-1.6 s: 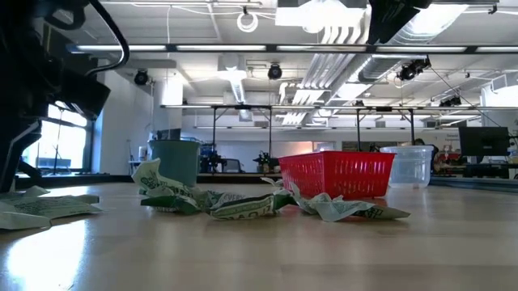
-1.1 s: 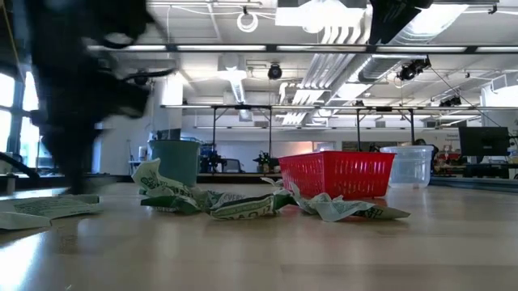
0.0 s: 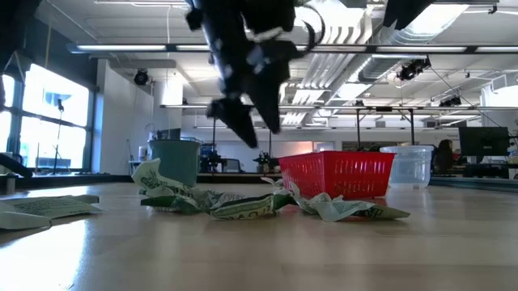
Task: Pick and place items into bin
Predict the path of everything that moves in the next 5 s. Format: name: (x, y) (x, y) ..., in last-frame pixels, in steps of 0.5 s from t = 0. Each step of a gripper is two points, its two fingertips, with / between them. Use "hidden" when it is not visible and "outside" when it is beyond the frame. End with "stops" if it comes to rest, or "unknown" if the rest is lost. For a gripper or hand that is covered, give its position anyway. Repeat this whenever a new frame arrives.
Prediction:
green and white wrapper: (359, 210) (359, 210) (359, 210) (359, 210) (359, 210) (359, 211) (367, 209) (366, 167) (352, 123) (367, 151) (367, 149)
flat printed wrapper: (52, 207) (52, 207) (52, 207) (52, 207) (52, 207) (52, 207) (52, 207) (52, 207) (52, 207) (51, 207) (62, 193)
robot's left gripper: (254, 145)/(277, 129) (108, 123)/(119, 112) (52, 133)/(77, 119) (27, 92)/(57, 71) (13, 119)/(44, 92) outside/(30, 95) outside/(20, 96) outside/(18, 94) (7, 129)/(33, 104) (39, 189)/(81, 167) (49, 214)/(65, 212)
robot's right gripper: (387, 28)/(397, 32) (360, 82)/(355, 83) (339, 66)/(327, 82) (330, 122)/(323, 129) (417, 156)/(392, 158) (419, 201)/(375, 196) (367, 227)/(348, 221) (370, 129)/(369, 132) (342, 144)/(346, 148) (370, 145)/(374, 149) (366, 143)/(371, 144)

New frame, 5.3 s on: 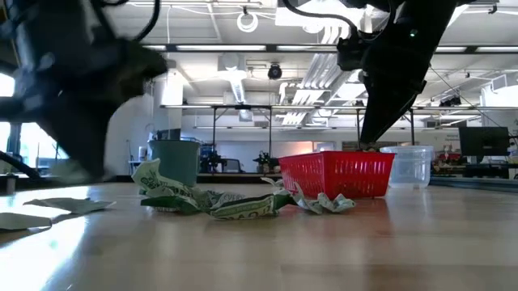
flat printed wrapper: (81, 171) (233, 104) hidden hidden hidden hidden hidden hidden hidden hidden hidden
flat pale wrapper: (70, 205) (70, 205) (70, 205) (70, 205) (70, 205) (85, 196) (104, 184) hidden hidden hidden hidden
robot's left gripper: (95, 177)/(100, 176) (235, 107)/(238, 104) (306, 110)/(315, 97) (217, 130)/(244, 92) (60, 148)/(113, 134) (40, 211)/(91, 211) (111, 184)/(116, 184) (310, 116)/(316, 111) (245, 135)/(269, 116) (81, 100)/(116, 84) (58, 85)/(105, 66)
robot's right gripper: (366, 141)/(370, 143) (367, 81)/(375, 88) (384, 70)/(392, 79) (390, 80)/(394, 87) (379, 100)/(385, 102) (379, 120)/(382, 119) (376, 97)/(381, 98) (401, 81)/(408, 84) (406, 80)/(410, 85) (388, 112)/(394, 120) (308, 127)/(318, 127)

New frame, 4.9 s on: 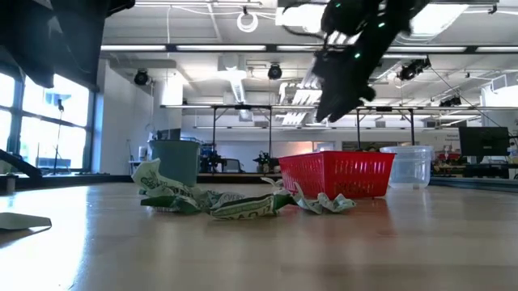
robot's left gripper: (47, 86)/(95, 69) (149, 40)/(181, 19) (100, 28)/(124, 16) (99, 8)/outside (107, 2)/outside (105, 5)/outside (104, 12)/outside (107, 12)/outside (108, 13)/outside (103, 25)/(116, 11) (85, 71)/(102, 54)
robot's right gripper: (317, 120)/(328, 122) (309, 156)/(316, 155) (317, 173)/(316, 171) (312, 176)/(311, 175) (310, 184)/(310, 183) (312, 187)/(312, 186) (315, 175)/(315, 175) (317, 137)/(317, 137) (322, 156)/(323, 158) (295, 119)/(303, 124) (304, 118)/(310, 119)

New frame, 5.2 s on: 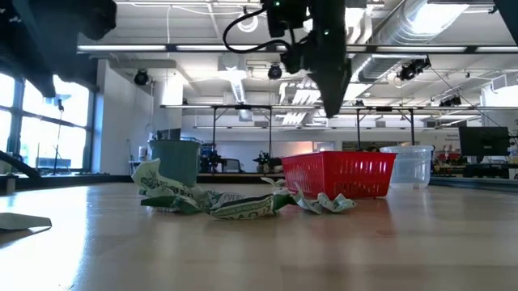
folded white wrapper: (19, 221) (19, 221) (19, 221) (18, 216) (61, 209) (199, 127) (288, 86) hidden hidden hidden hidden
crumpled green-lettered wrapper: (160, 181) (160, 181) (160, 181) (160, 181) (160, 181) (186, 194) stops
robot's left gripper: (51, 96)/(72, 80) outside/(22, 122) outside outside (66, 214)/(71, 213) (198, 130)/(200, 129) (284, 90)/(286, 88) (315, 132)/(326, 125) (220, 64)/(239, 50) (127, 22)/(151, 11) (86, 6)/outside
robot's right gripper: (331, 116)/(336, 115) (352, 115)/(348, 112) (343, 113)/(339, 110) (342, 113)/(338, 111) (343, 95)/(342, 92) (391, 45)/(399, 46) (454, 103)/(459, 105) (430, 85)/(438, 88) (364, 95)/(376, 102) (306, 134)/(321, 138) (282, 161)/(299, 166)

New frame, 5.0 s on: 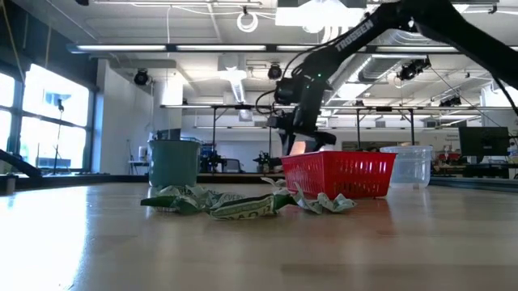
robot's left gripper: (86, 6)/outside (75, 5)/outside (75, 5)/outside (74, 6)/outside (75, 6)/outside (85, 7)/outside (93, 4)/outside (95, 3)/outside (96, 3)/outside (111, 7)/outside (112, 7)/outside
robot's right gripper: (282, 161)/(299, 166) (285, 176)/(303, 179) (282, 174)/(295, 177) (284, 184)/(297, 187) (288, 183)/(289, 183) (307, 124)/(307, 125) (336, 145)/(336, 145) (322, 135)/(319, 137) (294, 129)/(305, 131) (289, 170)/(299, 169) (287, 186)/(297, 185)

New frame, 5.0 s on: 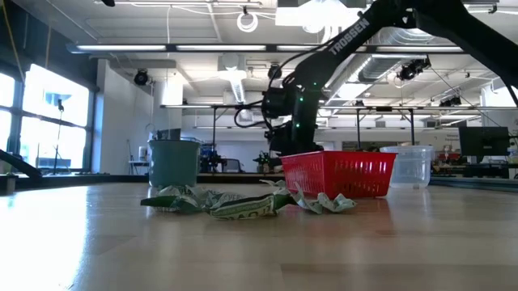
crumpled green-lettered wrapper: (186, 194) (186, 194) (186, 194) (186, 194) (186, 194) (186, 194) (186, 194) (226, 171) (286, 107) hidden hidden
robot's left gripper: (112, 7)/outside (112, 8)/outside (113, 8)/outside (133, 42)/(159, 30) (150, 102)/(176, 94) (180, 173)/(205, 170) (172, 198)/(196, 198) (208, 190)/(211, 190) (321, 93)/(323, 92) (308, 135)/(329, 126) (252, 122)/(269, 120)
robot's right gripper: (287, 186)/(297, 185) (285, 184)/(288, 185) (293, 162)/(293, 162) (314, 122)/(314, 124) (338, 86)/(336, 88) (361, 59)/(365, 61) (363, 59)/(367, 60) (369, 48)/(375, 48) (396, 25)/(405, 30) (422, 62)/(430, 68) (400, 61)/(408, 70)

